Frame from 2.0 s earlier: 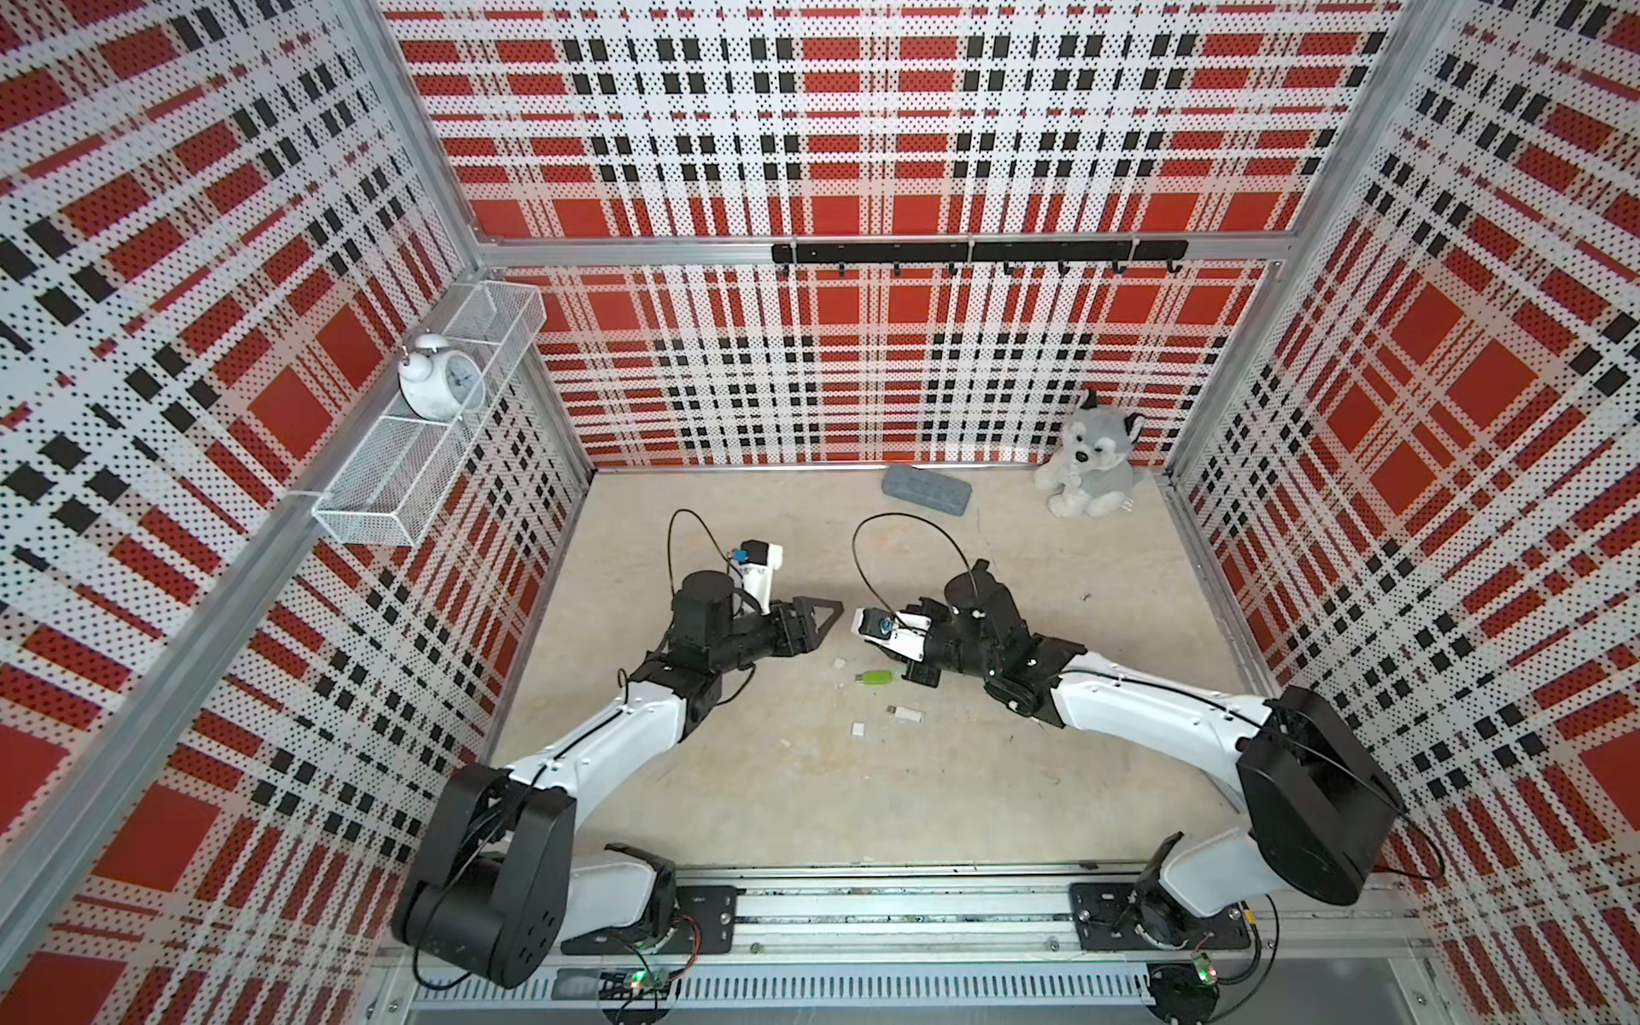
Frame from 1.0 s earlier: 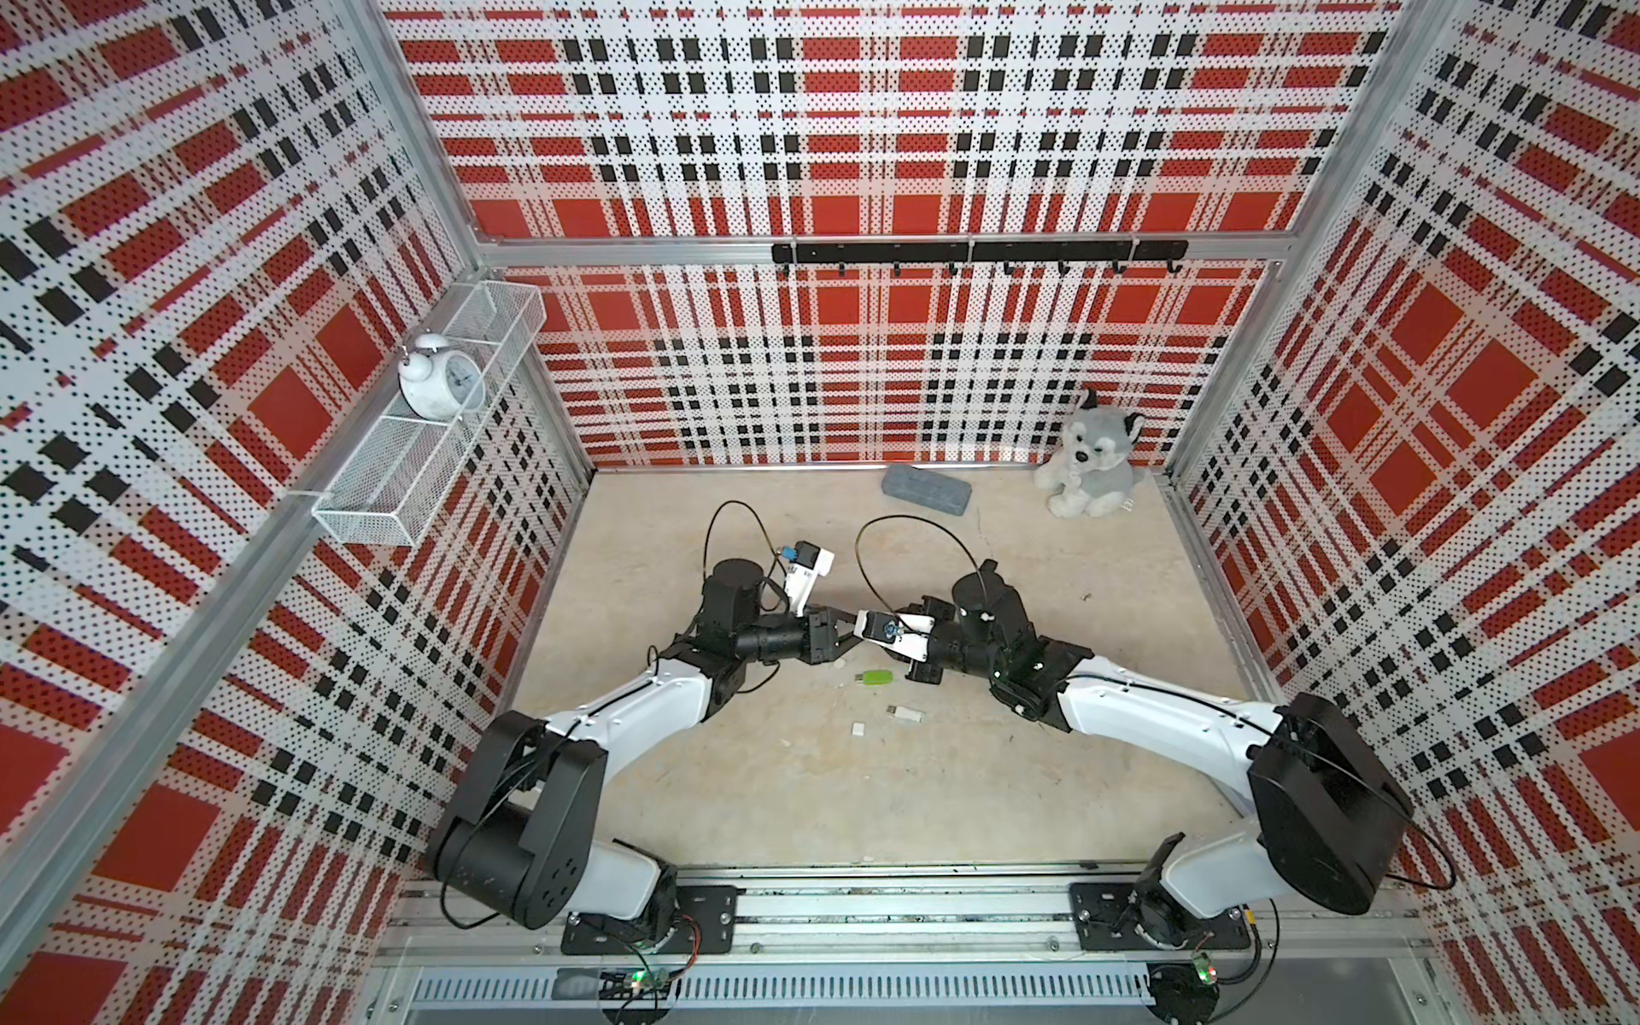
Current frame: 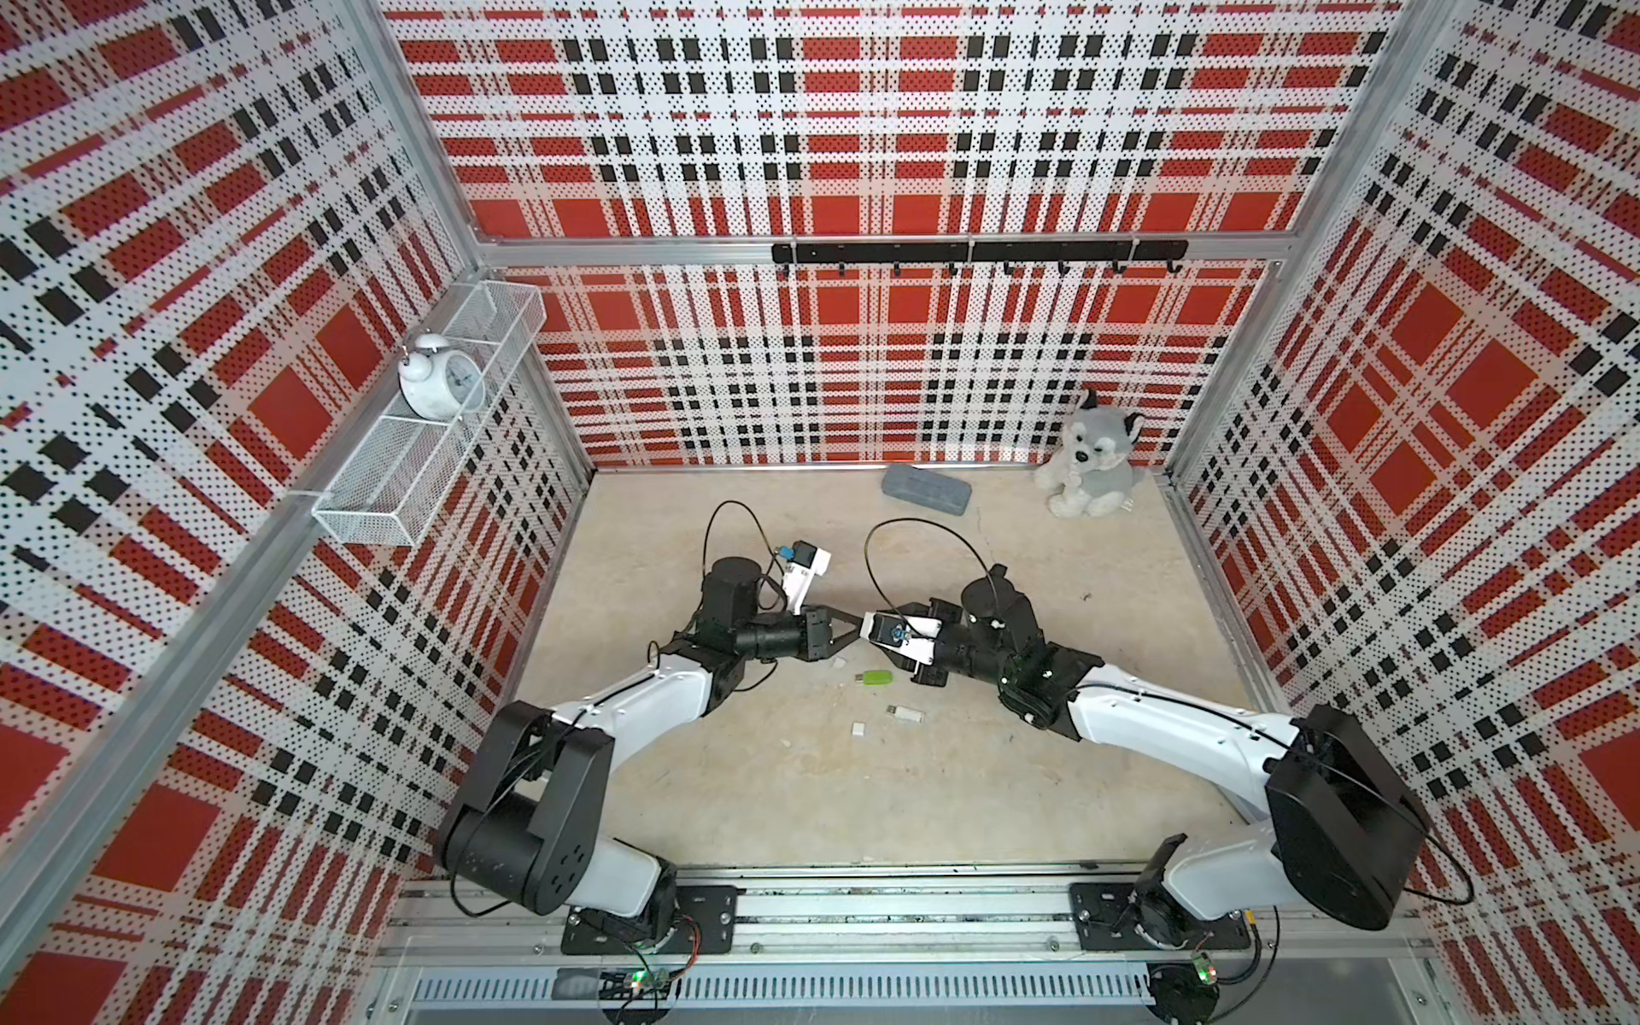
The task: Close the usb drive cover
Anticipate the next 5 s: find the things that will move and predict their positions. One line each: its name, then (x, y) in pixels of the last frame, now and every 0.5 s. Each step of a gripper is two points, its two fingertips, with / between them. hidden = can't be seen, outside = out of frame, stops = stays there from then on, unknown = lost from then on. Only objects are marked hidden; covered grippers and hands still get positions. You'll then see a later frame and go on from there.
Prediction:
green usb drive: (874, 676) (874, 676) (874, 676) (874, 676) (874, 676) (875, 663) (877, 641) (879, 622) stops
green usb cap: (858, 628) (844, 608) (807, 595) (798, 593) (797, 594) (812, 602) (836, 613) (856, 622) stops
robot's left gripper: (866, 626)/(869, 626) (841, 608)/(844, 609) (797, 591)/(801, 591) (794, 594)/(797, 594) (792, 594)/(796, 594) (797, 601)/(800, 600) (843, 628)/(846, 627) (853, 624)/(856, 624) stops
robot's right gripper: (874, 639)/(880, 613) (896, 643)/(905, 621) (877, 677)/(884, 657) (876, 689)/(881, 669) (873, 684)/(876, 672) (884, 683)/(886, 674) (883, 627)/(886, 616) stops

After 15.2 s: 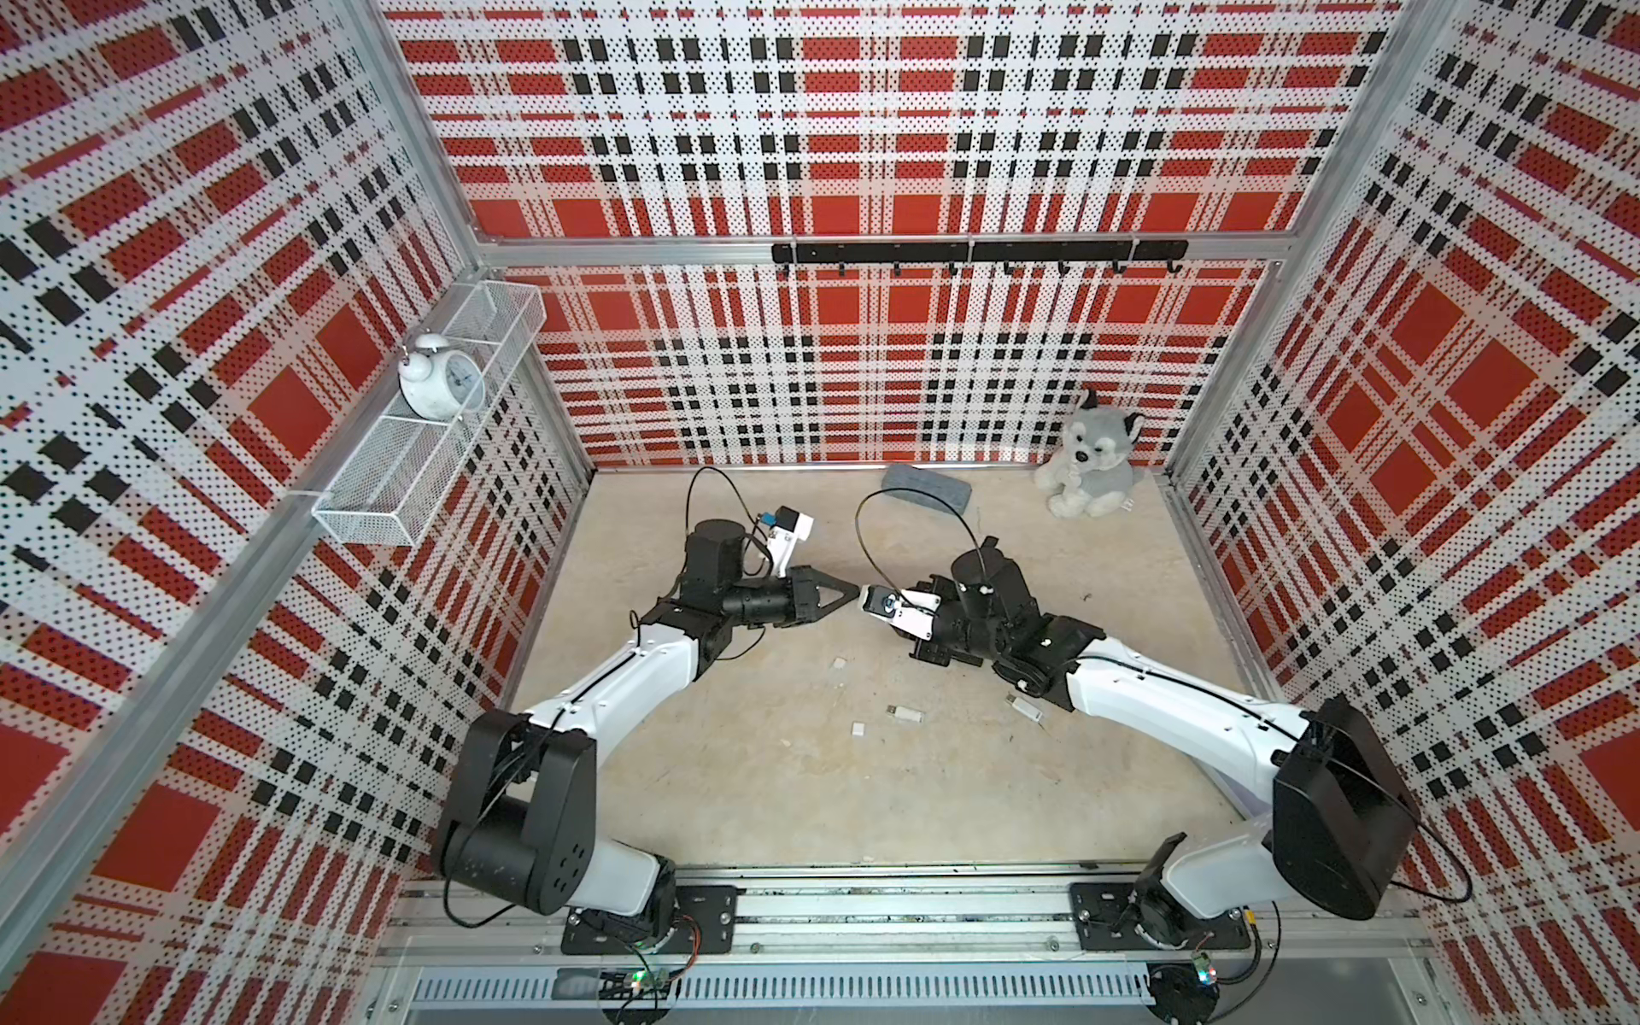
robot's right gripper: (881, 614)/(885, 602) (882, 615)/(885, 603) (881, 613)/(885, 601) (888, 606)/(892, 594) (897, 591)/(902, 579) (895, 584)/(899, 573) (889, 582)/(892, 570) (887, 585)/(891, 572) (886, 586)/(889, 574) (883, 578)/(886, 566) (886, 591)/(888, 578)

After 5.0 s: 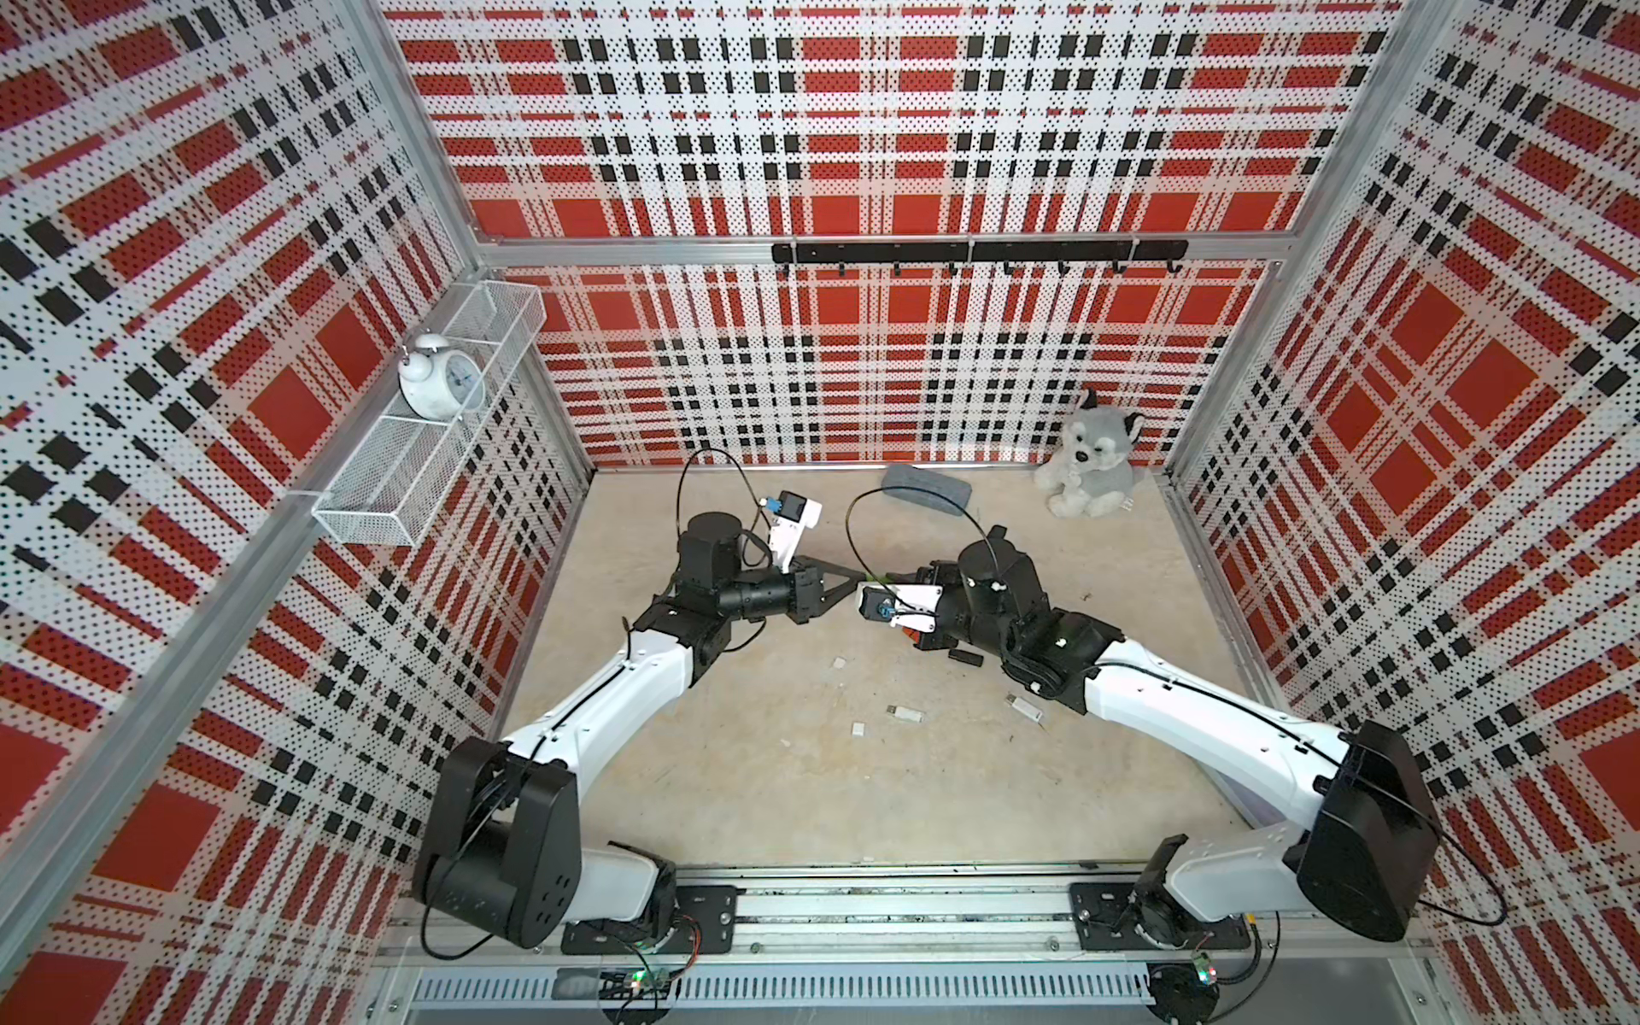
green usb drive: (874, 582) (874, 574) (876, 571) (876, 569) (878, 569) (879, 567) (877, 563) (874, 583) (872, 617) (878, 640) (881, 643)
green usb cap: (861, 577) (864, 569) (866, 566) (866, 564) (868, 564) (869, 564) (867, 560) (865, 580) (864, 612) (868, 635) (871, 638)
robot's left gripper: (863, 579)/(866, 580) (863, 571)/(865, 572) (863, 569)/(865, 570) (863, 567)/(865, 569) (870, 566)/(872, 567) (872, 568)/(874, 569) (874, 562)/(875, 563) (836, 546)/(862, 556) (711, 542)/(767, 540) (667, 563)/(724, 548) (679, 570)/(731, 554)
robot's right gripper: (886, 591)/(888, 578) (884, 584)/(888, 571) (881, 581)/(885, 568) (880, 578)/(883, 566) (884, 577)/(887, 565) (885, 580)/(888, 567) (884, 573)/(887, 560) (889, 595)/(893, 582) (873, 627)/(879, 620) (878, 643)/(885, 636) (876, 648)/(888, 635)

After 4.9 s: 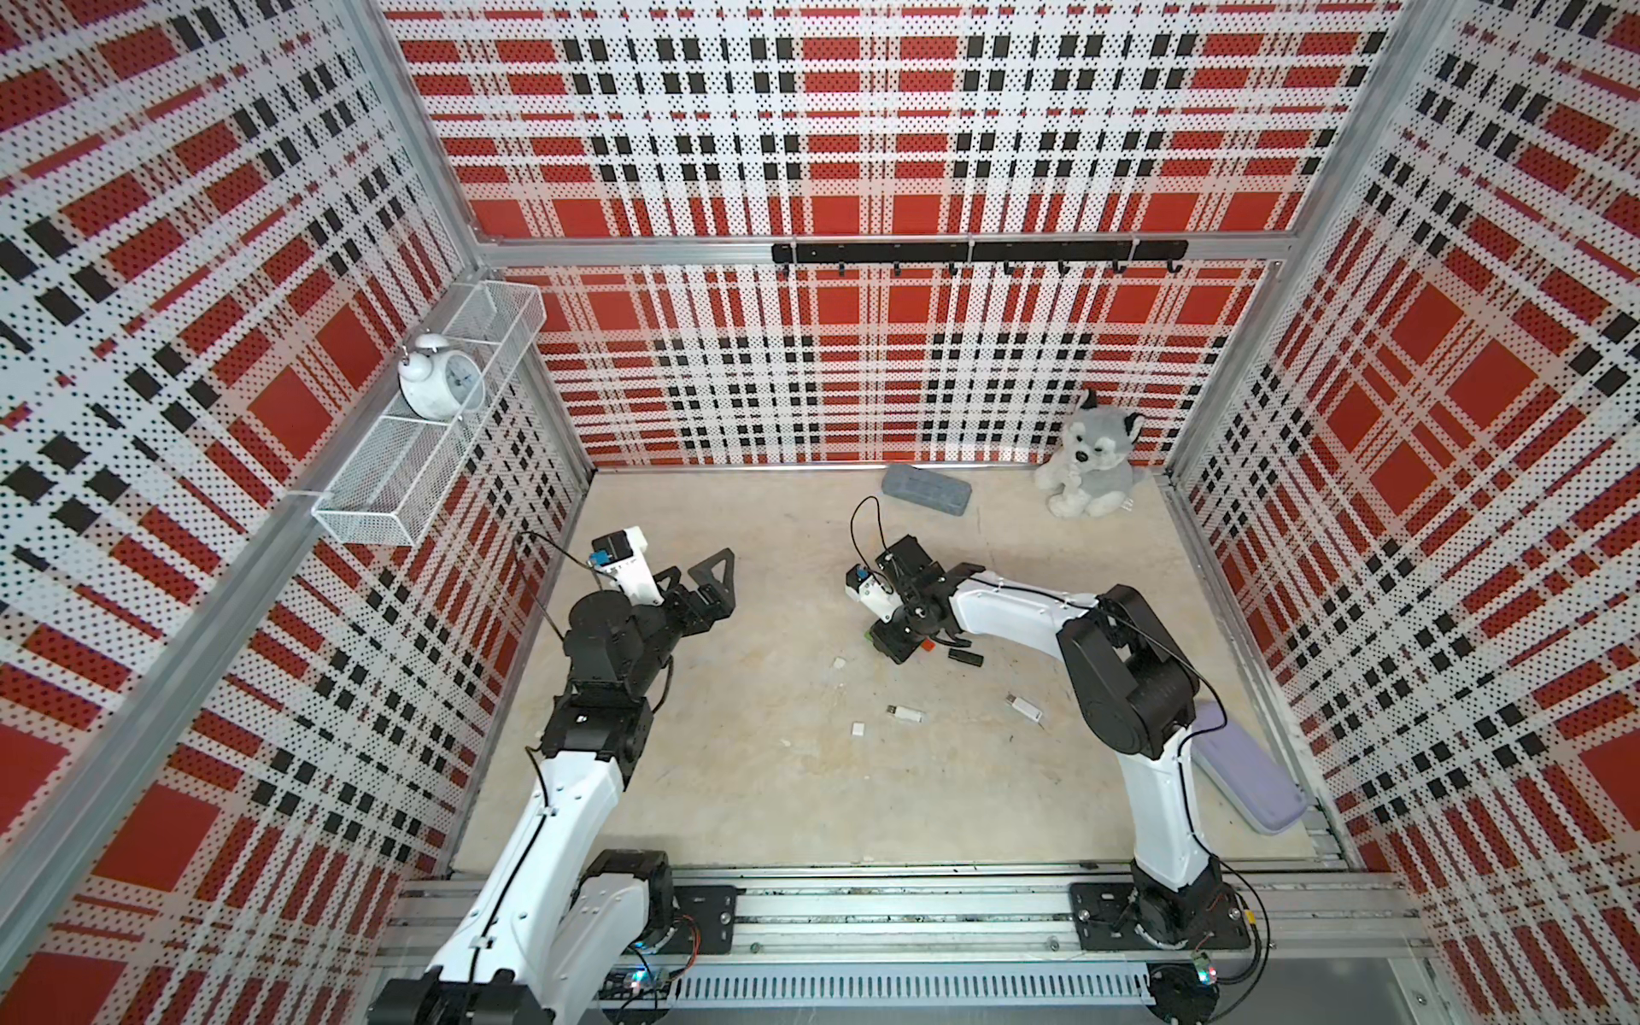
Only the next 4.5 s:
robot's left gripper: (677, 570)/(729, 554) (683, 577)/(731, 559) (689, 608)/(734, 582) (692, 612)/(737, 585) (695, 612)/(740, 586) (697, 613)/(742, 588) (724, 619)/(762, 602) (830, 610)/(856, 614) (863, 614)/(877, 619) (875, 614)/(882, 617)
robot's right gripper: (878, 646)/(886, 637) (875, 648)/(895, 626) (837, 647)/(853, 624) (836, 668)/(849, 647) (839, 673)/(849, 655) (837, 669)/(843, 657) (852, 677)/(855, 667) (879, 627)/(882, 612) stops

